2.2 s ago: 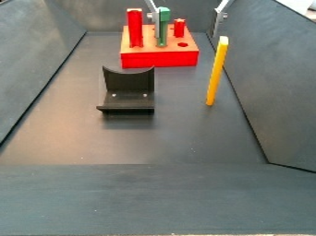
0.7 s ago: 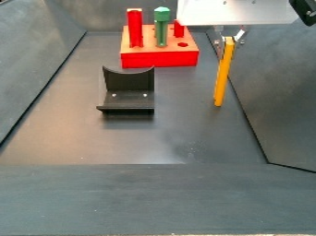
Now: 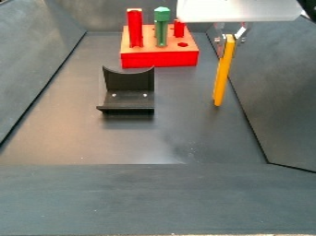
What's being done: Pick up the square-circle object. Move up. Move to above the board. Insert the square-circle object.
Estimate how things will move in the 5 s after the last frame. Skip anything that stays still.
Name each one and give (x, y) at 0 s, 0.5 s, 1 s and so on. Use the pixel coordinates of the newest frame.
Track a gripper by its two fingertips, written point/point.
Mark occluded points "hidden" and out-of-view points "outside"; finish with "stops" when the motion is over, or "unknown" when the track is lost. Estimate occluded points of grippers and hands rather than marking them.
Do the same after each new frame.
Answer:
yellow two-pronged square-circle piece: (224, 70) (228, 66) (234, 44) (240, 33) (242, 22) (225, 11) (203, 4) hidden hidden hidden hidden
gripper: (216, 56)/(234, 56) (220, 51)/(238, 52) (226, 25)/(247, 25) outside outside outside outside outside outside outside outside

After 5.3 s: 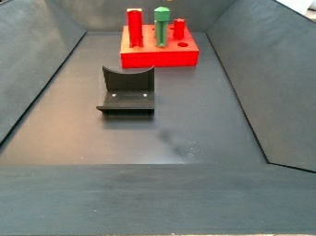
yellow two-pronged square-circle piece: (169, 0) (172, 4) (174, 7) (178, 10) (181, 11) (177, 12) (176, 13) (177, 13) (178, 13) (174, 14) (172, 14)
gripper: outside outside outside outside outside outside outside outside (177, 2)/(179, 6) (173, 7)/(174, 10) (172, 7)/(173, 10)

